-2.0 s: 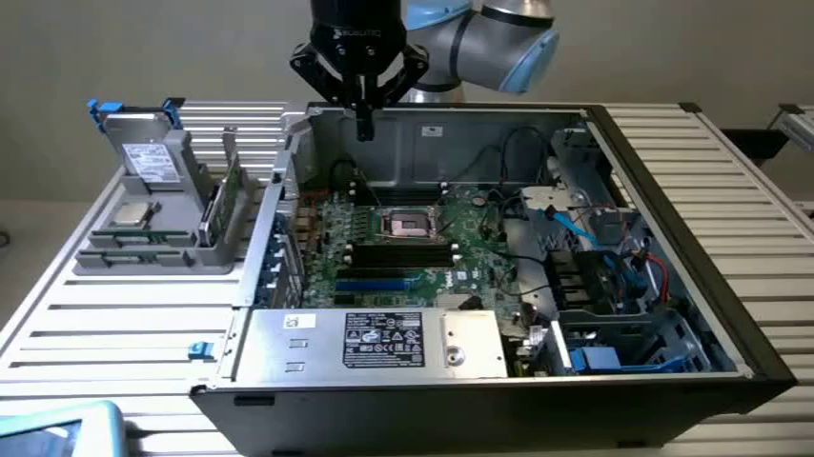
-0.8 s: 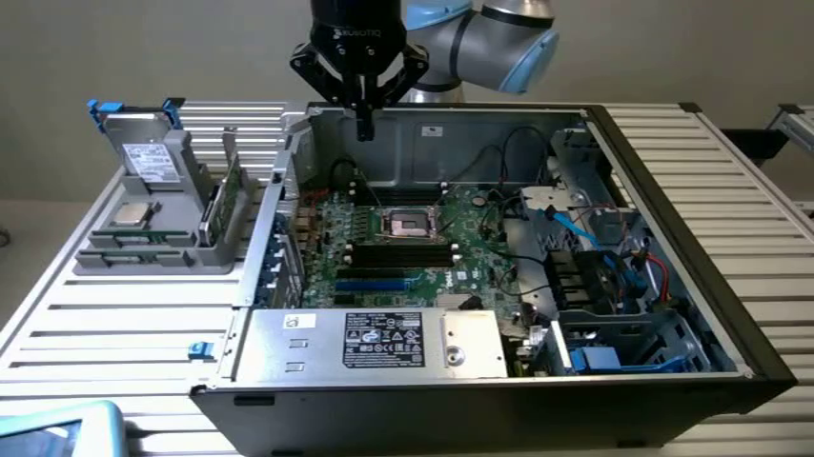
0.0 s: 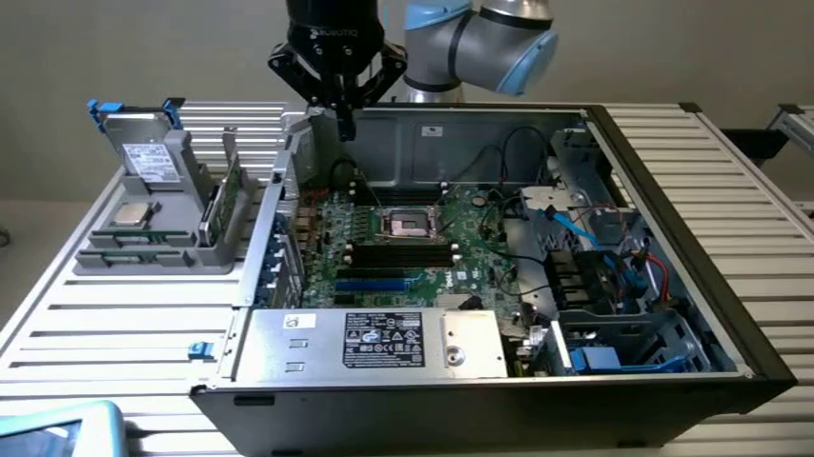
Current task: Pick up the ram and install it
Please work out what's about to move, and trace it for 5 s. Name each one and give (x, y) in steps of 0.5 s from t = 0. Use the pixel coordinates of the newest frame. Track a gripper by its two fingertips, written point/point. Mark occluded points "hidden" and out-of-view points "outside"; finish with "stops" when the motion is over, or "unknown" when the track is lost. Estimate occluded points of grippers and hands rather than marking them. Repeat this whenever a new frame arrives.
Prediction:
gripper: (350, 134)/(349, 134) (329, 134)/(328, 134) (307, 135)/(306, 135) (286, 135)/(285, 135) (265, 135)/(264, 135) (243, 135)/(242, 135) (222, 136)/(221, 136) (200, 136)/(199, 136) (179, 137)/(178, 137) (157, 138)/(156, 138) (137, 141)/(136, 140)

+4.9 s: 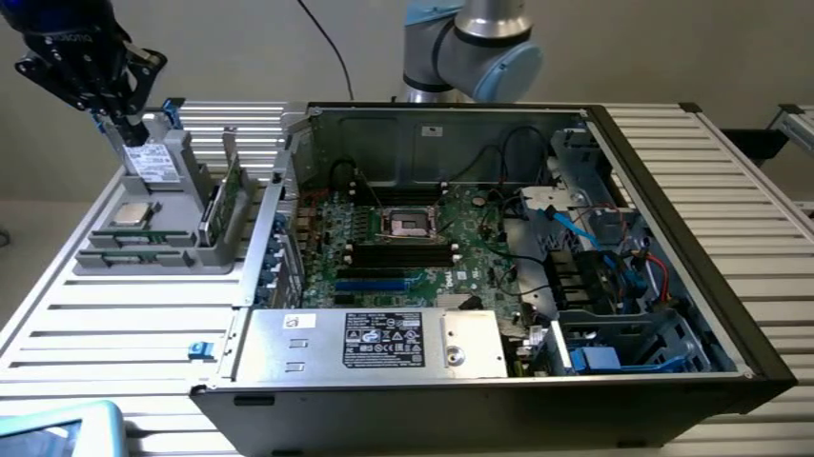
gripper: (140, 140)/(140, 140) (121, 143)/(120, 143) (103, 145)/(102, 145) (88, 143)/(87, 143) (84, 140)/(83, 140) stops

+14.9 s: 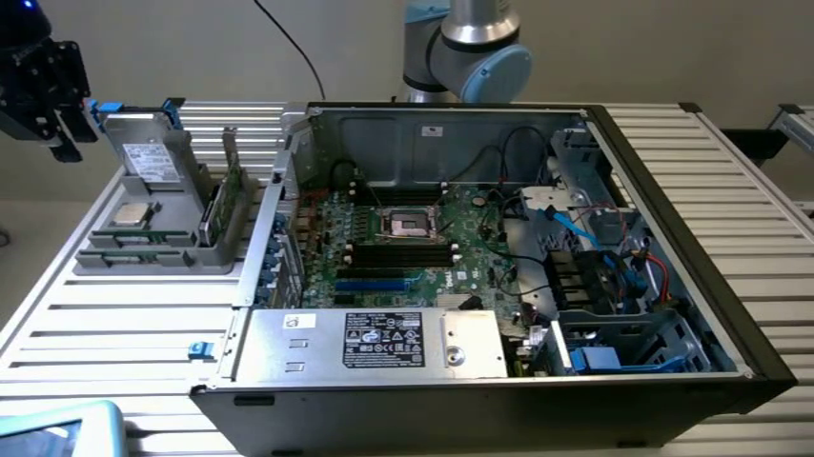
gripper: (86, 141)/(71, 159) (93, 148)/(79, 166) (98, 157)/(84, 175) (103, 165)/(89, 184) (108, 171)/(95, 190) (113, 178)/(100, 196) (117, 184)/(104, 203) (122, 191)/(110, 210) (126, 197)/(115, 216) (129, 203)/(117, 222) (130, 207)/(119, 226)

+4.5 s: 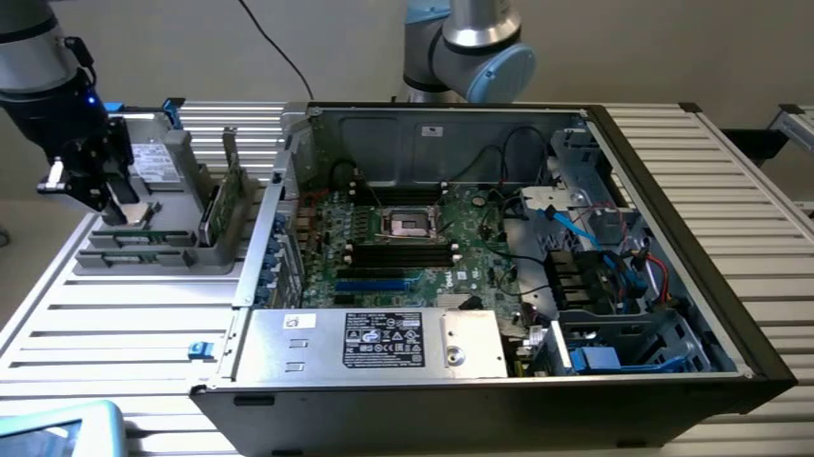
gripper: (129, 203)/(117, 222) (130, 207)/(119, 226) (134, 212)/(123, 231) (137, 217)/(126, 236) (140, 222)/(129, 241) (142, 227)/(132, 246) (145, 232)/(134, 251) (146, 238)/(135, 257) (146, 240)/(136, 259) stops

